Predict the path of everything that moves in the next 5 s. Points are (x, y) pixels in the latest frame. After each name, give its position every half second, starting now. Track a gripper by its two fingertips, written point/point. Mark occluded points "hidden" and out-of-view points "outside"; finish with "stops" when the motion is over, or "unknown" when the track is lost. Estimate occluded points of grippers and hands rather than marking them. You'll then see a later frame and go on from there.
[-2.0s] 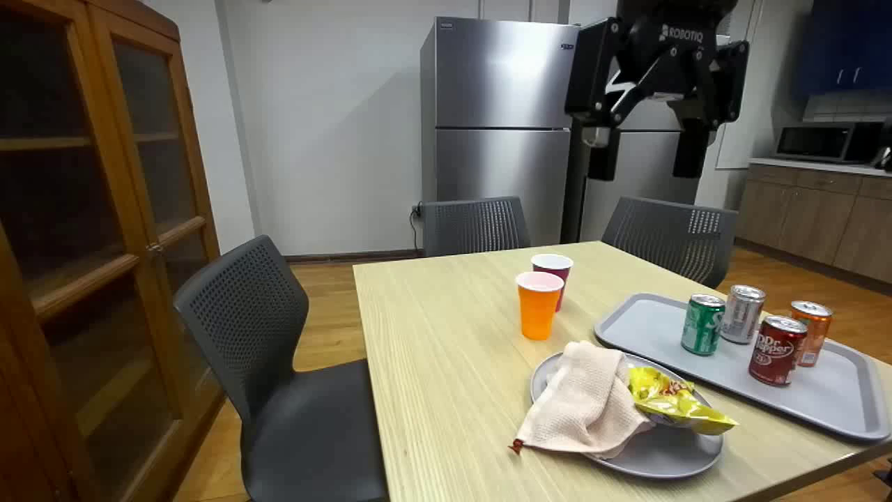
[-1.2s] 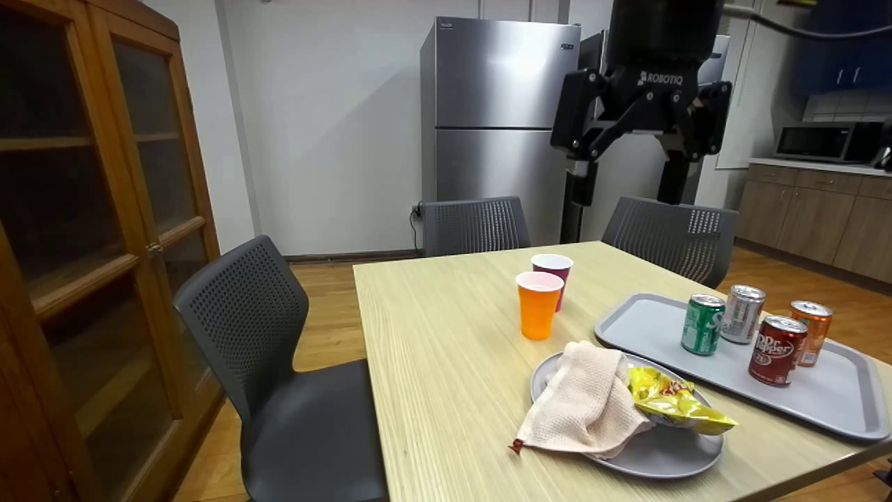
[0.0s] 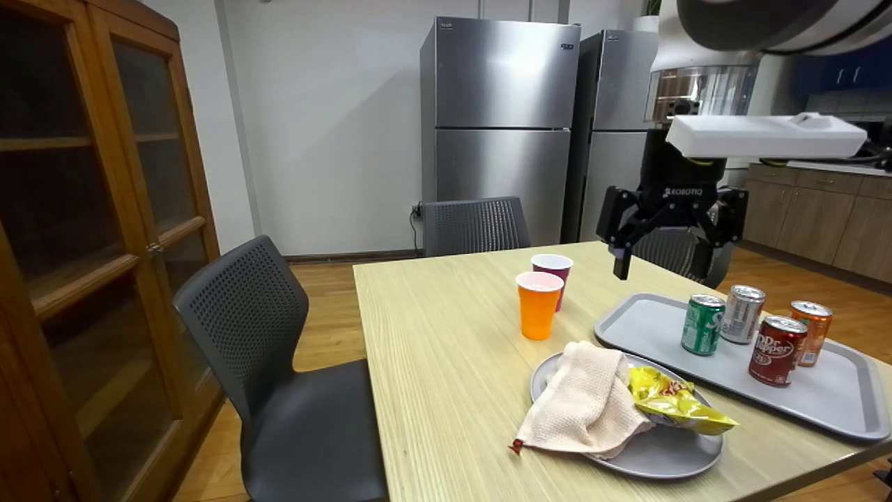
yellow chip bag: (673, 400) (673, 400) (673, 400) (673, 400) (673, 400) (672, 400) (671, 401) (668, 399) (663, 375) (636, 332) (581, 308)
gripper: (692, 275)/(623, 278) (698, 313)/(628, 313) (717, 357)/(645, 354) (722, 380)/(650, 376) (707, 396)/(637, 388) (692, 394)/(625, 384) (675, 398)/(638, 392) (659, 392)/(658, 392) (659, 368)/(659, 368) (637, 320)/(636, 320) (572, 298)/(571, 298)

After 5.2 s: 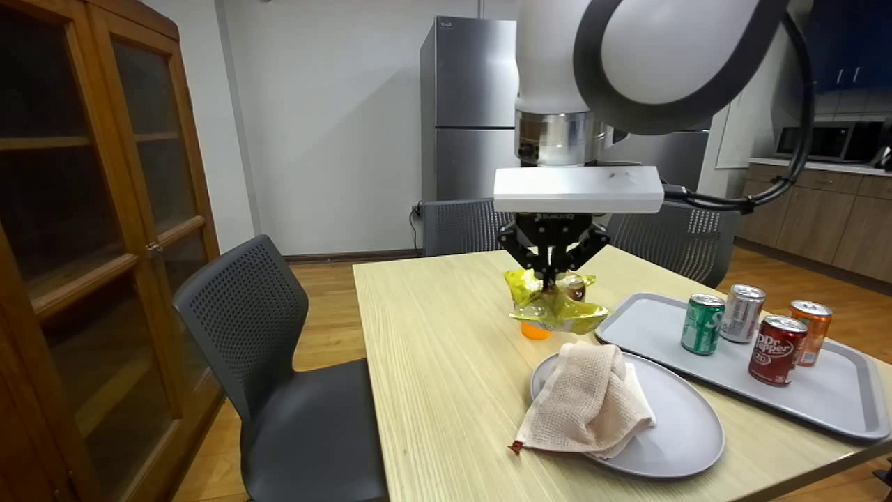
yellow chip bag: (555, 303) (511, 316) (471, 330) (456, 346) (451, 355) (448, 365) (445, 375) stops
gripper: (546, 293)/(546, 293) (498, 299)/(497, 299) (464, 323)/(463, 323) (450, 341)/(449, 341) (443, 350)/(442, 350) (444, 354)/(442, 354) (455, 340)/(422, 346) (478, 320)/(422, 332) (528, 317)/(468, 334) (592, 334)/(526, 354) (638, 358)/(569, 374)

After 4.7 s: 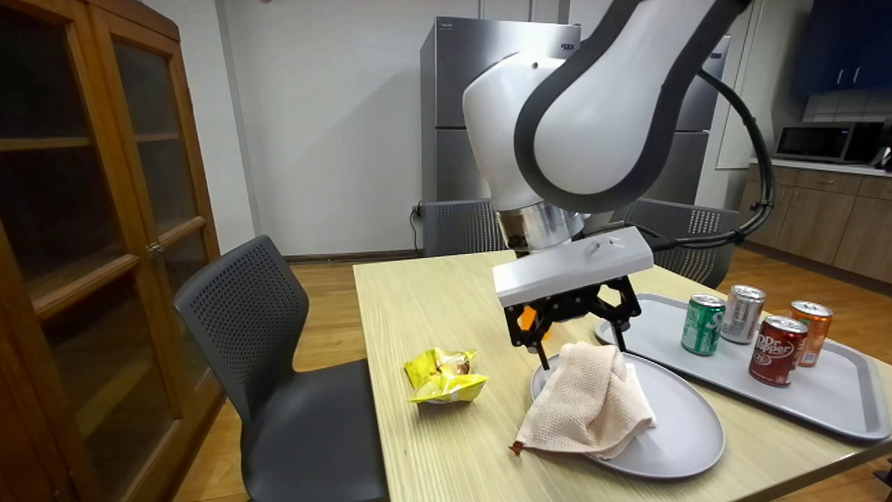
beige cloth towel: (585, 406) (585, 406) (585, 406) (585, 406) (585, 406) (585, 406) (585, 406) (584, 407) (576, 403) (555, 399) (529, 405)
gripper: (616, 346)/(549, 365) (656, 365)/(587, 378) (667, 367)/(599, 372) (637, 366)/(573, 363) (617, 367)/(558, 360) (621, 371)/(563, 363) (617, 378)/(568, 371) (598, 380)/(583, 378) (583, 369)/(577, 368) (560, 350)/(553, 349) (529, 345)/(522, 345)

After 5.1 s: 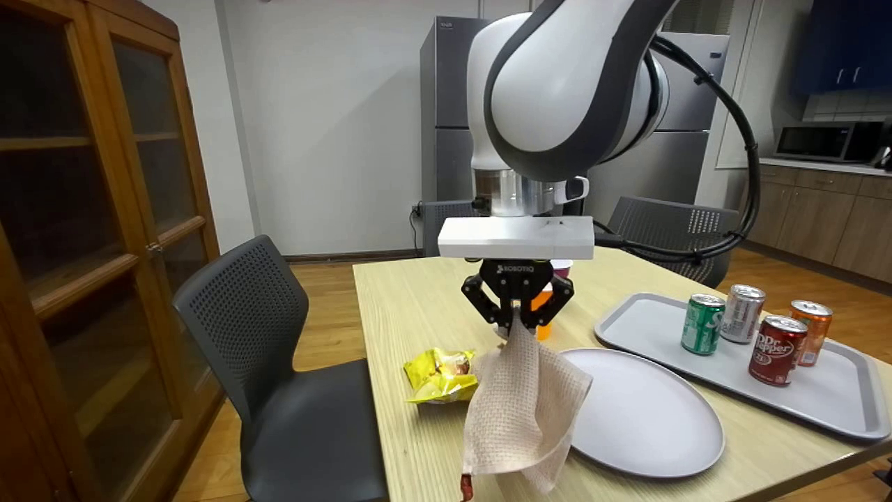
beige cloth towel: (523, 409) (510, 432) (502, 446) stops
gripper: (521, 350)/(514, 350) (504, 375)/(496, 375) (497, 392)/(489, 392) (493, 391)/(486, 392) (496, 398)/(484, 399) (514, 384)/(467, 386) (527, 350)/(466, 352) (555, 323)/(493, 323) (606, 306)/(543, 305) (669, 299)/(606, 295) (715, 292)/(652, 285)

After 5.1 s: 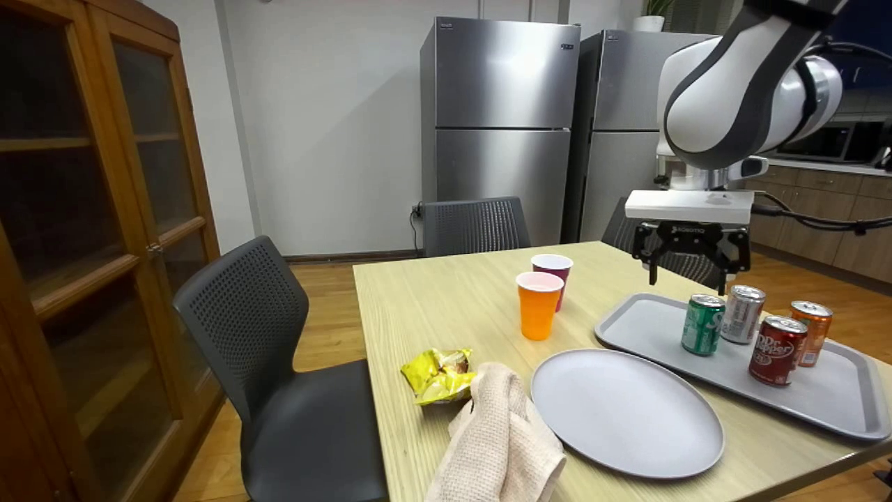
green soda can: (702, 325) (702, 325) (702, 325) (702, 325) (702, 325) (703, 325) (704, 325) (690, 313) (669, 306) (630, 319) (586, 337)
gripper: (719, 292)/(655, 284) (734, 289)/(673, 279) (727, 291)/(672, 278) (722, 299)/(671, 286) (733, 311)/(682, 297) (734, 319)/(685, 306) (725, 321)/(691, 312) (714, 311)/(680, 301) (692, 300)/(655, 291) (653, 312)/(613, 304) (607, 329)/(566, 321)

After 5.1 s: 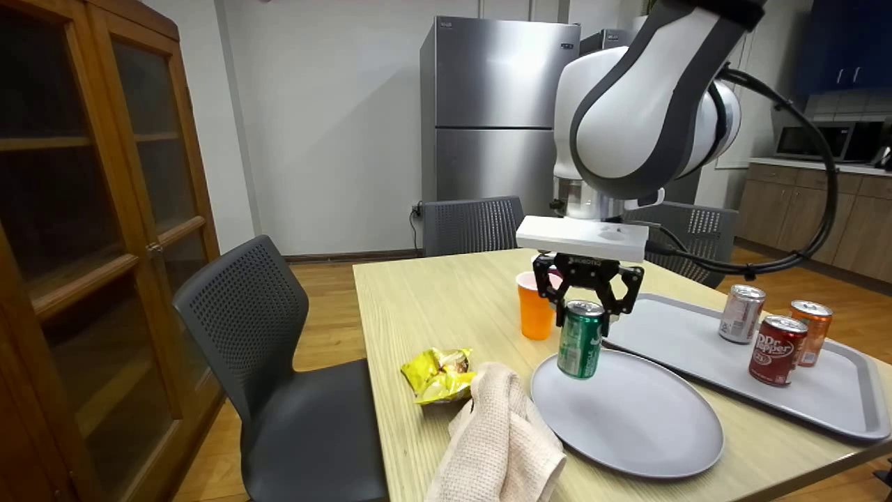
green soda can: (580, 339) (568, 355) (557, 361) (561, 360) (567, 366) stops
gripper: (604, 332)/(563, 324) (590, 348)/(550, 341) (578, 353)/(540, 346) (581, 351)/(544, 345) (594, 349)/(540, 341) (597, 324)/(539, 317) (634, 301)/(572, 298) (699, 296)/(632, 294) (762, 303)/(688, 298) (820, 315)/(740, 306) (835, 321)/(757, 310)

